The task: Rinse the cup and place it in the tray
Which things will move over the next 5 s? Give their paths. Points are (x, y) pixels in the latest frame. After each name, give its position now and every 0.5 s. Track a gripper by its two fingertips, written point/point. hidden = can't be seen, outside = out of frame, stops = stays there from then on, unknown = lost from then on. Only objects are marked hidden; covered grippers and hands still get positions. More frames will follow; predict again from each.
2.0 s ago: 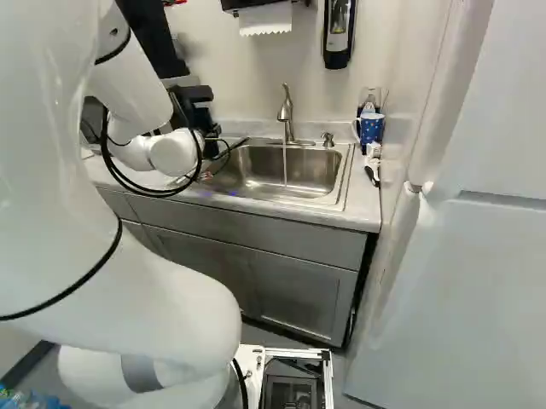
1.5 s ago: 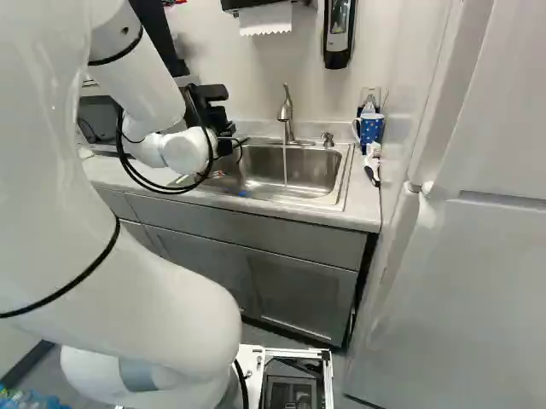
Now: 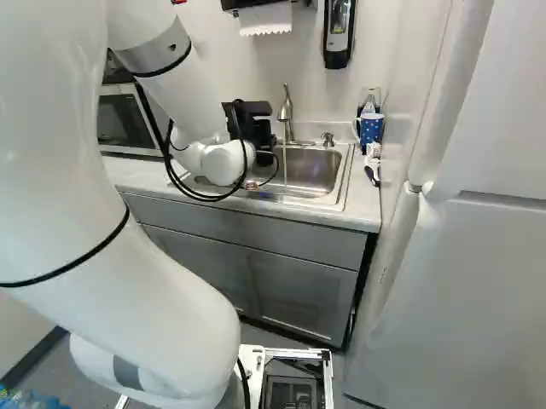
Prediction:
dark blue cup: (262, 143) (274, 148) (282, 149) stops
black robot gripper: (253, 140)/(273, 140) (264, 145)/(285, 145) (272, 146)/(293, 146) stops

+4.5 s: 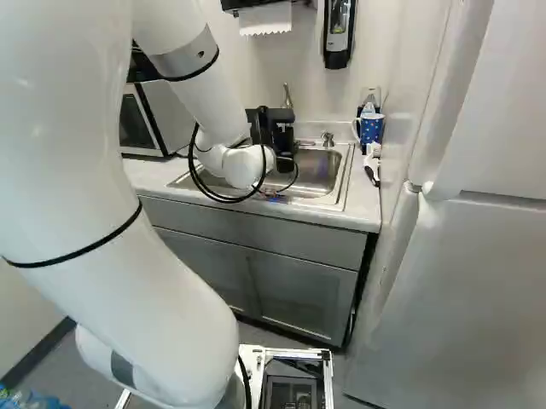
dark blue cup: (284, 149) (284, 149) (284, 149) (284, 149) (284, 149) (284, 149) (284, 149) (281, 150) (275, 150) (262, 149) (249, 147)
black robot gripper: (274, 146)/(294, 146) (274, 146)/(294, 146) (274, 146)/(294, 146) (274, 146)/(294, 146) (274, 146)/(294, 146) (274, 146)/(294, 146) (274, 146)/(294, 146) (271, 146)/(292, 146) (265, 147)/(286, 147) (253, 147)/(274, 147) (241, 144)/(261, 144)

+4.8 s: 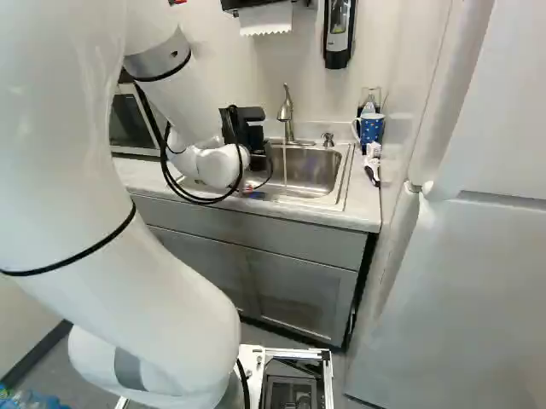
dark blue cup: (254, 148) (241, 144) (229, 140) (223, 138) stops
black robot gripper: (246, 146)/(266, 146) (233, 141)/(253, 140) (220, 136)/(241, 135) (214, 134)/(234, 134) (213, 134)/(233, 136) (212, 133)/(231, 138) (213, 130)/(229, 141) (215, 128)/(227, 143) (218, 127)/(226, 145) (220, 126)/(223, 146) (222, 126)/(221, 146)

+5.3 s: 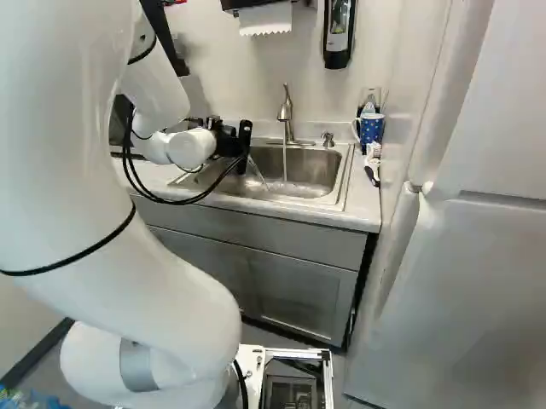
black robot gripper: (224, 126)/(219, 146) (226, 127)/(218, 145) (226, 127)/(218, 145) (226, 127)/(218, 145) (226, 127)/(218, 145) (224, 126)/(219, 146) (222, 126)/(222, 145) (219, 127)/(224, 145) (217, 128)/(226, 144) (215, 129)/(228, 143) (213, 131)/(230, 140)

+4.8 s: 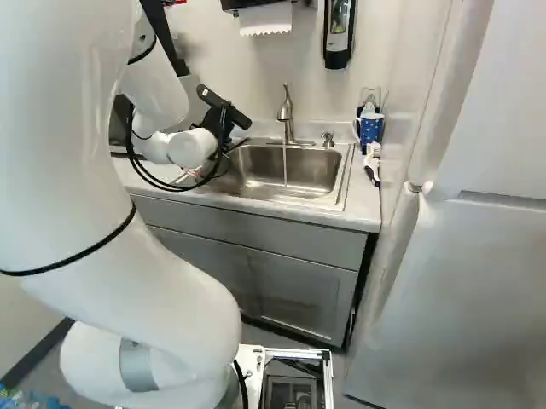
dark blue cup: (220, 138) (220, 138) (220, 138) (219, 138) (219, 131) (216, 124) (212, 121) (213, 121) (215, 122) (215, 125) (216, 128)
black robot gripper: (213, 130)/(229, 141) (212, 132)/(231, 138) (211, 134)/(231, 136) (211, 135)/(231, 134) (210, 128)/(231, 127) (207, 121)/(227, 120) (204, 118)/(223, 116) (206, 118)/(224, 117) (208, 119)/(226, 118) (207, 122)/(229, 121) (206, 125)/(231, 124)

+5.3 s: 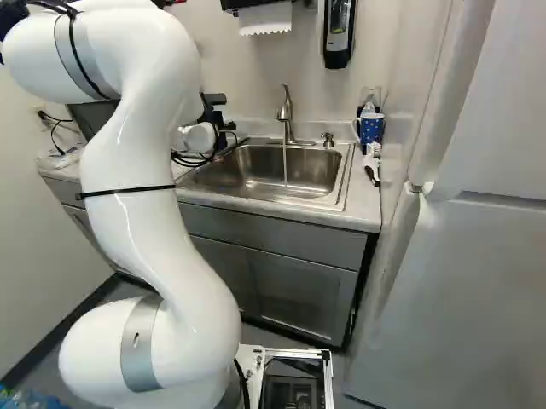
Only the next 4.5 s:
black robot gripper: (205, 127)/(233, 125) (201, 124)/(236, 123) (199, 117)/(235, 115) (197, 108)/(233, 107) (195, 101)/(232, 99) (196, 93)/(233, 91) (200, 86)/(238, 84) (206, 78)/(244, 77) (217, 74)/(255, 73) (224, 74)/(263, 74)

